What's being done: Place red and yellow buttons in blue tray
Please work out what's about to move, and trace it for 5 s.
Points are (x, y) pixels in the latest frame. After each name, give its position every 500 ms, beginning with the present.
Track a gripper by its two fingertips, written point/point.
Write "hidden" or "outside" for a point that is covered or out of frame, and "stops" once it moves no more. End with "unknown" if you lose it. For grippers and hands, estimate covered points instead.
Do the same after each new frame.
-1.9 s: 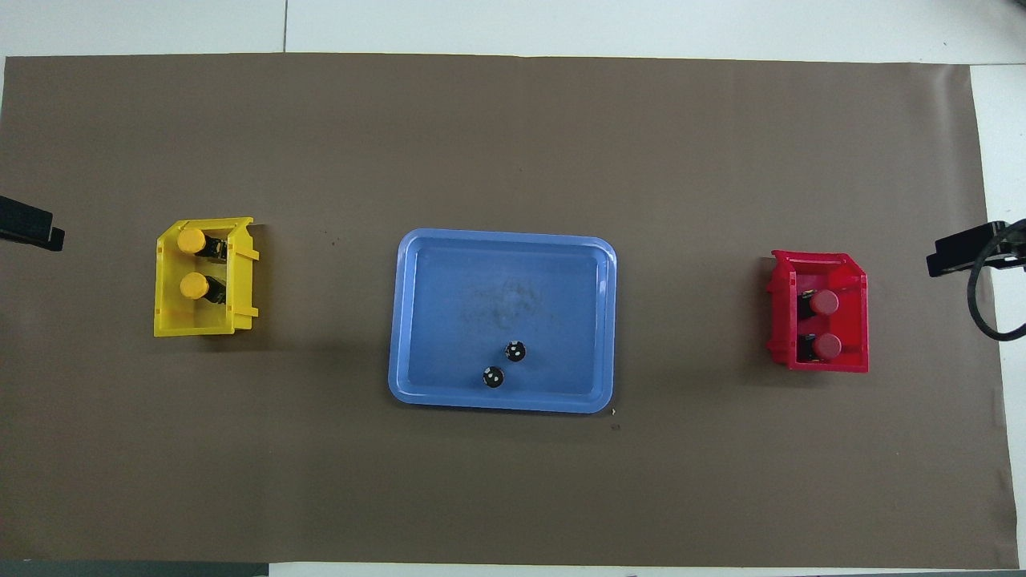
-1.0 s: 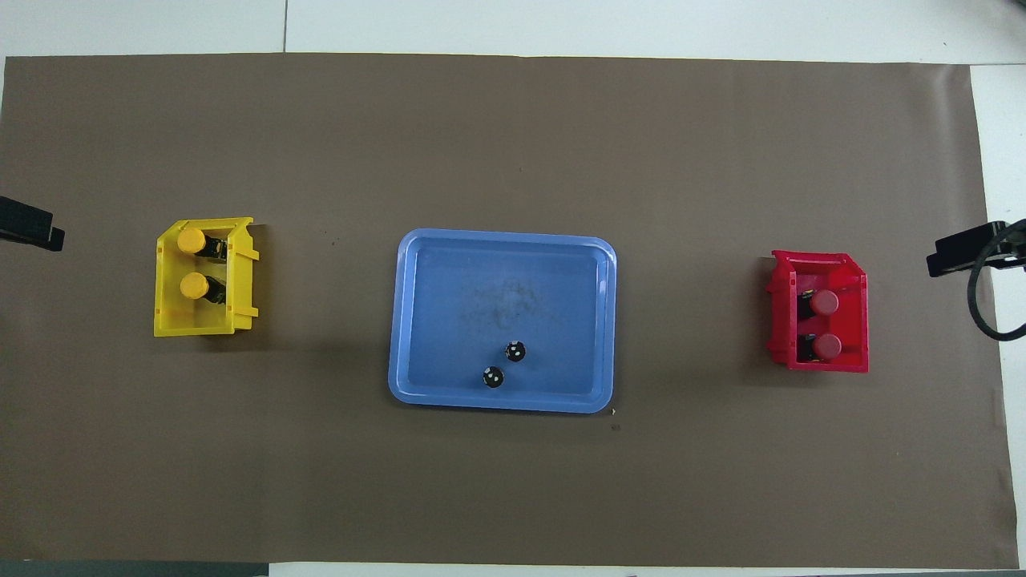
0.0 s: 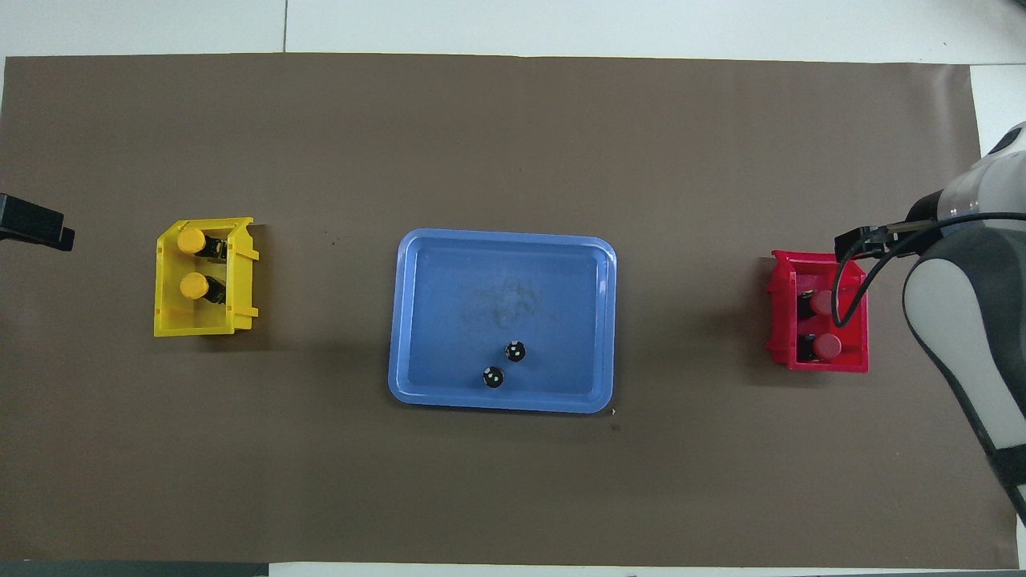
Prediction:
red push button: (819, 303) (819, 303) (819, 303) (819, 303) (819, 303) (823, 298) (762, 262) (699, 229) hidden hidden hidden
robot's left gripper: (59, 239)/outside (50, 239)/outside (51, 243)/outside (48, 245)/outside (48, 245)/outside (48, 245)/outside (47, 244)/outside (106, 251)/(31, 249) (155, 263)/(99, 263) (196, 270)/(145, 270) (209, 277)/(161, 277)
robot's right gripper: (891, 249)/(836, 254) (850, 274)/(804, 277) (843, 290)/(800, 293) (837, 297)/(799, 300) (833, 302)/(799, 305) (833, 303)/(807, 305) (838, 250)/(808, 255) (611, 243)/(580, 243) (530, 278)/(504, 277) (538, 279)/(501, 278) (621, 231)/(572, 232)

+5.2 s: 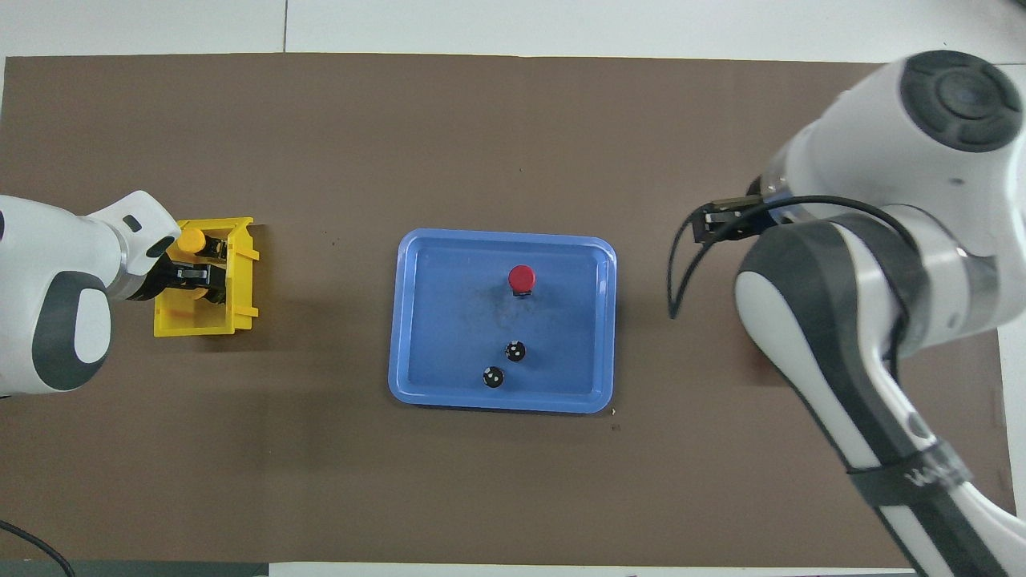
red push button: hidden (821, 346) (821, 346) (821, 346) (821, 346) (828, 335) (845, 310) (738, 254) (575, 272) hidden hidden
yellow push button: (202, 287) (190, 279) (324, 274) (451, 284) (473, 291) stops
robot's left gripper: (216, 280)/(171, 279) (192, 269)/(164, 269) (345, 261)/(316, 261) (469, 275)/(442, 276) (479, 281)/(446, 283) (454, 277)/(386, 283) (187, 259)/(105, 262) (133, 260)/(52, 258) (132, 254)/(52, 253) (130, 250)/(51, 249) (147, 246)/(91, 248)
robot's right gripper: (769, 239)/(717, 244) (867, 312)/(824, 319) (845, 321)/(805, 328) (839, 332)/(800, 338) (833, 341)/(798, 346) (824, 343)/(803, 346) (858, 313)/(835, 317) (751, 249)/(723, 252) (600, 269)/(576, 269) (590, 284)/(568, 284) (598, 288)/(563, 288)

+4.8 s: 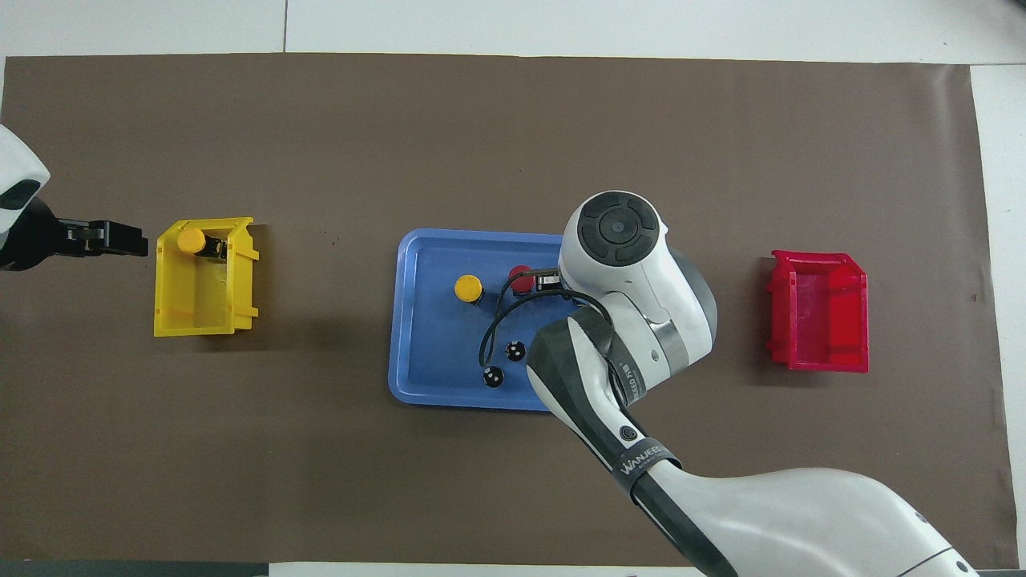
yellow push button: (200, 244) (200, 244) (202, 245) (203, 246) (205, 247) (205, 247) (206, 246) (226, 234) (278, 234) (394, 278) (413, 292)
robot's left gripper: (135, 245)/(72, 247) (176, 238)/(127, 239) (203, 234)/(158, 236) (205, 234)/(160, 235) (211, 235)/(166, 235) (208, 235)/(163, 236) (210, 238)/(168, 238) (201, 239)/(174, 239) (282, 218)/(252, 221) (409, 272)/(382, 274) (418, 280)/(392, 281)
robot's right gripper: (592, 289)/(567, 290) (649, 249)/(585, 245) (791, 232)/(713, 226) (992, 245)/(906, 238) outside/(939, 245) stops

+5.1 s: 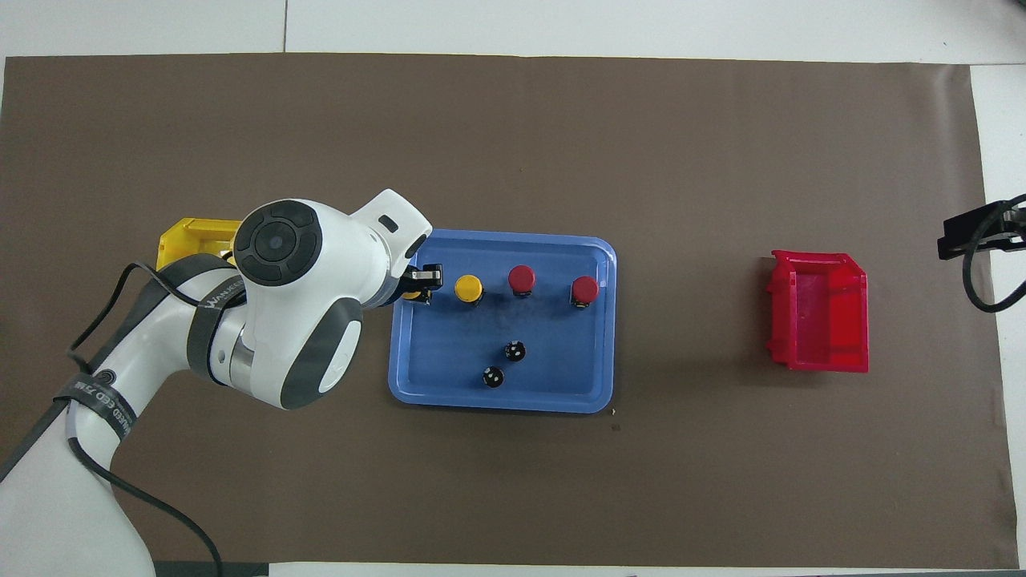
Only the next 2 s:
robot's left gripper: (420, 281)/(394, 283) (424, 281)/(398, 283) (433, 283)/(373, 288) (318, 265)/(244, 263) (126, 272)/(37, 258)

